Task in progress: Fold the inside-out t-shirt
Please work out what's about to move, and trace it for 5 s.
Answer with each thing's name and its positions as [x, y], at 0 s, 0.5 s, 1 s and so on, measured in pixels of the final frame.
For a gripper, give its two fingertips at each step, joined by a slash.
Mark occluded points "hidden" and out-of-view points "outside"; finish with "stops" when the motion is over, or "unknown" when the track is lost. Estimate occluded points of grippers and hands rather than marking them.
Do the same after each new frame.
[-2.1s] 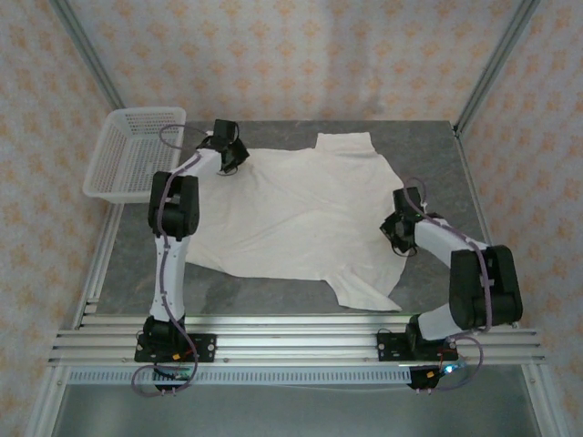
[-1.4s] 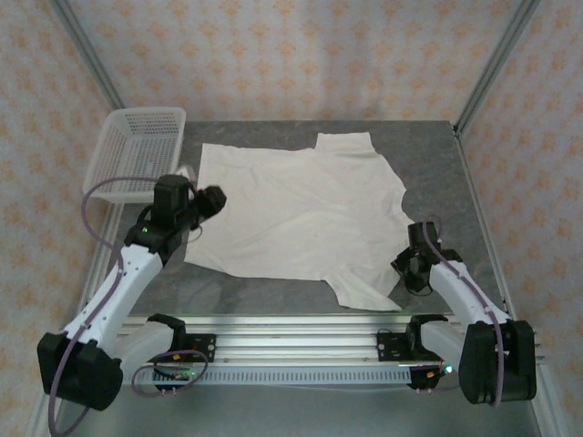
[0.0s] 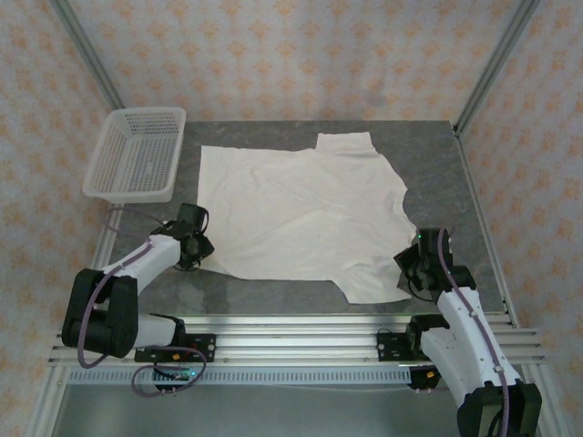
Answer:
white t-shirt: [307, 215] [307, 215] [305, 220] [303, 226] [302, 229] [302, 229] [303, 228] [305, 225] [304, 215] [303, 205] [302, 204]
robot's left gripper: [192, 257]/[203, 250] [195, 250]/[198, 248] [183, 266]/[184, 265] [174, 288]/[180, 282] [179, 285]/[179, 285] [180, 288]/[187, 280] [183, 284]/[183, 284] [179, 283]/[179, 283] [180, 239]/[180, 239] [179, 221]/[179, 221] [183, 224]/[190, 217]
robot's right gripper: [404, 261]/[404, 261] [404, 261]/[404, 261] [404, 263]/[404, 263] [405, 273]/[405, 273] [405, 273]/[405, 273] [405, 273]/[405, 273] [405, 274]/[405, 274] [409, 275]/[409, 275] [408, 236]/[408, 236] [402, 206]/[402, 206] [391, 203]/[396, 210]

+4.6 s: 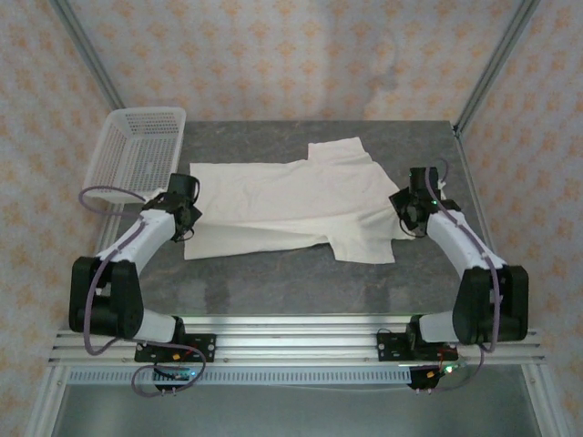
white t-shirt: [302, 204] [302, 204] [302, 204] [302, 203] [300, 201] [299, 201] [299, 201] [303, 218] [308, 231] stops
robot's left gripper: [180, 222]/[180, 222] [182, 221]/[190, 214] [231, 213]/[249, 211] [247, 235]/[273, 245] [246, 234]/[273, 245] [233, 237]/[264, 242] [214, 238]/[214, 238] [197, 262]/[197, 262] [189, 264]/[206, 254] [196, 213]/[227, 203] [198, 210]/[229, 202]
robot's right gripper: [401, 205]/[401, 205] [391, 201]/[397, 210] [395, 242]/[405, 254] [393, 262]/[395, 264] [372, 200]/[372, 200] [366, 165]/[374, 175] [395, 229]/[395, 229] [403, 252]/[403, 252] [408, 250]/[415, 259] [391, 180]/[406, 187] [387, 189]/[390, 191]

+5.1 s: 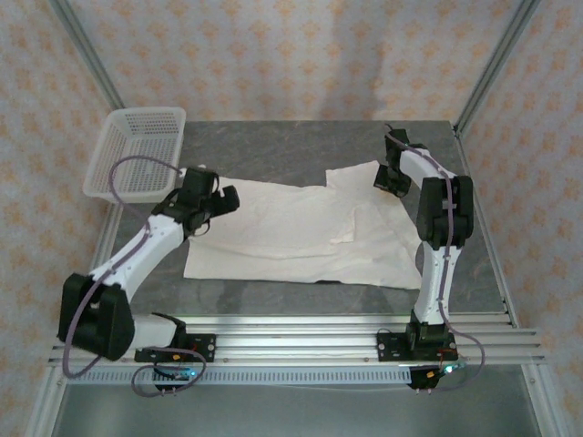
white t-shirt: [310, 232] [310, 233] [310, 233] [310, 233] [314, 229] [314, 230] [315, 238] [317, 244] stops
robot's left gripper: [198, 205]/[229, 196] [199, 183]/[223, 173] [198, 180]/[215, 174] [211, 176]/[214, 175] [205, 183]/[205, 183] [199, 175]/[199, 175] [197, 219]/[197, 219] [194, 238]/[199, 235] [198, 219]/[215, 212] [226, 236]/[247, 233] [226, 235]/[246, 233]
robot's right gripper: [388, 190]/[388, 190] [394, 177]/[394, 177] [393, 179]/[393, 179] [393, 179]/[393, 179] [407, 184]/[407, 184] [404, 182]/[404, 182] [411, 205]/[411, 205] [407, 237]/[411, 241] [402, 190]/[418, 201] [393, 205]/[396, 207] [401, 213]/[401, 213]

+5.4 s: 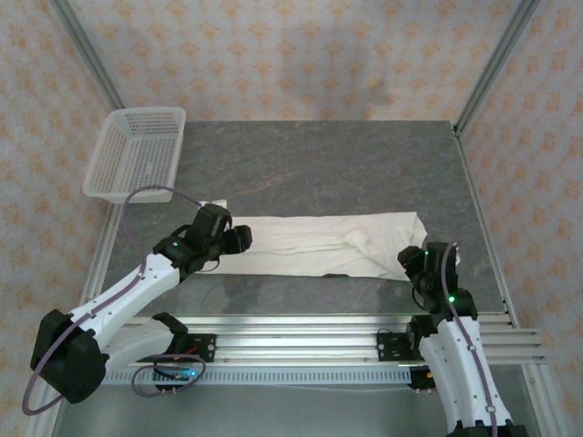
white t-shirt: [317, 246] [317, 246] [317, 246] [317, 246] [317, 249] [316, 253] [316, 253] [308, 241] [297, 226] [293, 220] [293, 220]
robot's left gripper: [225, 236]/[246, 233] [227, 237]/[248, 235] [227, 237]/[248, 235] [240, 241]/[240, 241] [243, 243]/[243, 243] [242, 243]/[242, 243] [252, 236]/[252, 236] [273, 175]/[273, 175] [297, 149]/[297, 149] [263, 128]/[272, 124] [242, 247]/[256, 242]
robot's right gripper: [406, 254]/[416, 268] [372, 223]/[378, 227] [356, 239]/[359, 241] [367, 242]/[368, 243] [385, 263]/[385, 263] [377, 284]/[377, 284] [394, 263]/[394, 263] [370, 257]/[370, 257] [290, 264]/[290, 264] [345, 236]/[352, 240] [329, 263]/[342, 268]

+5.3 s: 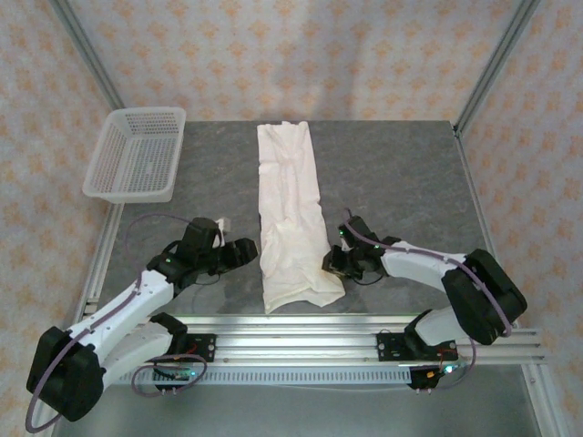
white t-shirt: [293, 220] [293, 220] [293, 220] [294, 220] [294, 220] [294, 220] [294, 219] [292, 229] [292, 186] [294, 168] [294, 163]
robot's left gripper: [240, 257]/[256, 250] [249, 272]/[265, 266] [262, 273]/[275, 267] [257, 273]/[271, 266] [260, 274]/[273, 268] [269, 273]/[280, 267] [275, 267]/[276, 267] [262, 274]/[262, 274] [257, 180]/[257, 180] [263, 151]/[266, 149] [234, 146]/[248, 134]
robot's right gripper: [325, 267]/[330, 269] [325, 260]/[325, 260] [326, 261]/[326, 261] [327, 262]/[327, 262] [328, 262]/[328, 262] [328, 262]/[328, 262] [329, 260]/[329, 260] [330, 273]/[330, 273] [320, 176]/[320, 176] [315, 141]/[317, 142] [324, 133]/[337, 140]

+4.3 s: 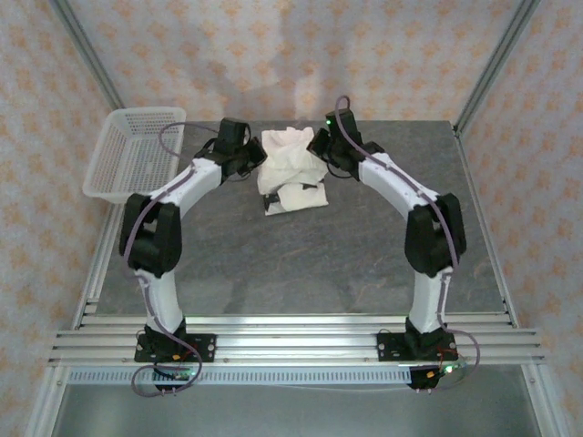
white t-shirt: [293, 171] [294, 163] [294, 163] [294, 163] [293, 188] [291, 214] [288, 221] stops
robot's left gripper: [262, 155]/[262, 155] [248, 150]/[261, 139] [247, 178]/[262, 168] [263, 201]/[274, 194] [272, 197]/[272, 197] [262, 261]/[270, 257] [243, 244]/[256, 238] [252, 239]/[261, 235] [257, 222]/[257, 222] [255, 189]/[262, 181] [239, 174]/[243, 169]
robot's right gripper: [315, 145]/[315, 145] [312, 122]/[324, 130] [326, 176]/[337, 183] [322, 191]/[323, 192] [320, 197]/[320, 197] [320, 253]/[325, 254] [333, 225]/[345, 232] [321, 224]/[323, 225] [318, 211]/[318, 211] [313, 168]/[318, 173] [329, 179]/[329, 179]

